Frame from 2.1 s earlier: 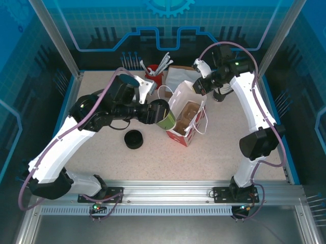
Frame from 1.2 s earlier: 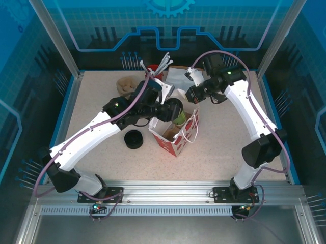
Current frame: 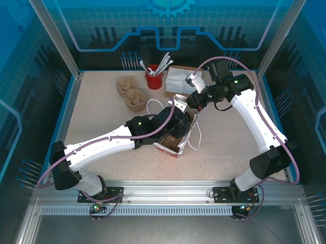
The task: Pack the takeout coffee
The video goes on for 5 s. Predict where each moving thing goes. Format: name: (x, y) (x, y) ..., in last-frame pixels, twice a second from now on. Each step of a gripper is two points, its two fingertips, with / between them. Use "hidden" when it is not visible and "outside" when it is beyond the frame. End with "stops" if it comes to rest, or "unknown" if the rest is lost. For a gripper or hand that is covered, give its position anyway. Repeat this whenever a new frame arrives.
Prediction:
red and white paper bag: (176, 127) (178, 127) (178, 128) (179, 128) (179, 128) (179, 128) (178, 129) (174, 130) (171, 131) (168, 131) (168, 130)
brown pulp cup carrier: (176, 135) (177, 136) (177, 137) (177, 137) (178, 138) (178, 138) (177, 139) (174, 139) (170, 139) (169, 139) hidden
robot's left gripper: (174, 117)/(186, 123) (175, 117)/(188, 123) (175, 115)/(187, 121) (175, 116)/(187, 121) (175, 118)/(187, 124) (174, 119)/(186, 124) (173, 119)/(185, 125) (172, 121)/(183, 125) (168, 123)/(179, 127) (167, 123)/(179, 127) (167, 121)/(178, 123)

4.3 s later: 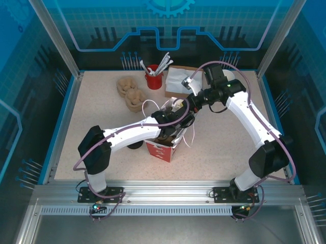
red and white paper bag: (169, 131) (167, 130) (168, 129) (170, 128) (172, 127) (174, 125) (175, 124) (176, 123) (177, 123) stops
green coffee cup with black lid: hidden hidden hidden hidden (173, 126) (175, 124) (176, 123) (177, 122) (178, 122) (179, 121) (181, 122)
robot's left gripper: (168, 123)/(179, 127) (166, 121)/(178, 124) (168, 120)/(179, 122) (170, 117)/(181, 119) (171, 117)/(182, 118) (173, 116)/(184, 117) (173, 116)/(184, 117) (172, 116)/(185, 117) (170, 117)/(185, 117) (169, 115)/(184, 115) (169, 112)/(185, 111)
robot's right gripper: (181, 106)/(181, 106) (180, 103)/(183, 101) (182, 94)/(189, 92) (192, 81)/(199, 81) (197, 97)/(204, 101) (196, 102)/(203, 107) (193, 104)/(199, 110) (191, 106)/(198, 111) (190, 107)/(197, 112) (194, 107)/(198, 109) (197, 107)/(197, 107)

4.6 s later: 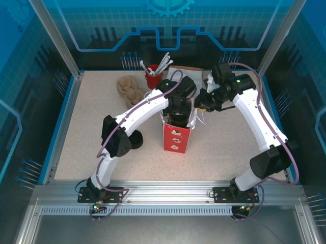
red and white paper bag: (178, 122) (179, 123) (180, 125) (181, 126) (186, 126) (193, 125) (195, 125) (192, 124) (183, 117) (175, 115) (172, 114)
green coffee cup with black lid: (179, 121) (181, 122) (183, 123) (185, 124) (187, 124) (189, 123) (189, 123) (188, 123) (179, 116) (172, 113) (169, 112)
brown pulp cup carrier: hidden hidden hidden (186, 134) (188, 135) (190, 133) (191, 133) (190, 133) (182, 126) (175, 123) (172, 122)
robot's left gripper: (169, 114)/(185, 114) (170, 111)/(185, 109) (168, 99)/(183, 95) (134, 87)/(147, 79) (131, 87)/(144, 78) (132, 86)/(146, 78) (131, 79)/(145, 71) (131, 80)/(145, 73) (128, 81)/(143, 75) (126, 79)/(140, 72) (123, 72)/(137, 65)
robot's right gripper: (195, 107)/(198, 108) (197, 107)/(197, 107) (197, 107)/(197, 107) (194, 113)/(195, 113) (198, 112)/(200, 113) (203, 104)/(210, 107) (209, 105)/(217, 108) (199, 111)/(203, 113) (190, 104)/(191, 104) (177, 101)/(180, 103) (182, 90)/(189, 94)

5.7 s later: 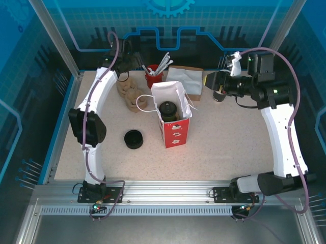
white wrapped straw: (147, 71) (148, 71) (148, 72) (148, 72) (147, 64) (127, 40) (133, 53) (149, 84) (163, 108) (168, 115) (165, 114)
robot's left gripper: (126, 66)/(139, 61) (134, 68)/(145, 65) (137, 65)/(144, 64) (140, 65)/(143, 64) (137, 56)/(139, 56) (119, 35)/(121, 35) (120, 50)/(122, 50) (142, 79)/(144, 80) (158, 98)/(160, 99) (166, 105)/(167, 106) (167, 114)/(169, 115)
robot's right gripper: (204, 81)/(211, 84) (209, 97)/(217, 98) (211, 102)/(219, 102) (210, 103)/(218, 103) (211, 103)/(218, 103) (212, 103)/(220, 102) (213, 102)/(221, 102) (214, 102)/(222, 101) (214, 101)/(222, 101) (213, 102)/(221, 102) (212, 105)/(220, 104)

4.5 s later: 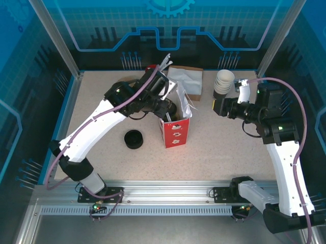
white wrapped straw: (168, 115) (165, 114) (163, 113) stops
robot's left gripper: (166, 105)/(167, 106) (167, 114)/(169, 115) (159, 107)/(168, 110) (153, 104)/(165, 108) (142, 110)/(156, 113) (137, 114)/(151, 116) (132, 115)/(146, 117) (130, 117)/(145, 119) (129, 118)/(143, 120) stops
robot's right gripper: (213, 102)/(221, 102) (212, 105)/(220, 104) (209, 101)/(217, 102) (200, 84)/(208, 85) (187, 77)/(196, 78) (184, 73)/(192, 73) (180, 79)/(189, 78) (180, 82)/(190, 80) (181, 83)/(188, 82) (183, 82)/(185, 82) (184, 77)/(184, 77)

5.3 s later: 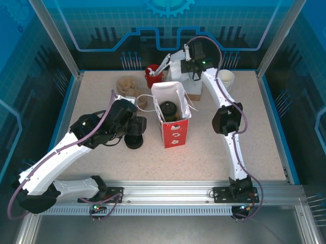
white paper napkin: (184, 67) (186, 55) (180, 61) (173, 69) (167, 84) (165, 95) (169, 101) (170, 106) (169, 109) stops
robot's left gripper: (128, 120)/(143, 122) (125, 120)/(140, 122) (131, 117)/(146, 118) (139, 113)/(153, 113) (143, 111)/(156, 110) (145, 109)/(158, 108) (144, 110)/(157, 109) (145, 111)/(158, 110) (145, 112)/(157, 111) stops
robot's right gripper: (185, 65)/(185, 65) (190, 52)/(191, 52) (189, 49)/(189, 49) (180, 65)/(181, 65) (172, 81)/(172, 81) (169, 91)/(170, 91) (175, 99)/(175, 99) (176, 105)/(176, 105) (173, 109)/(174, 109) (173, 111)/(173, 111) (173, 110)/(175, 109)

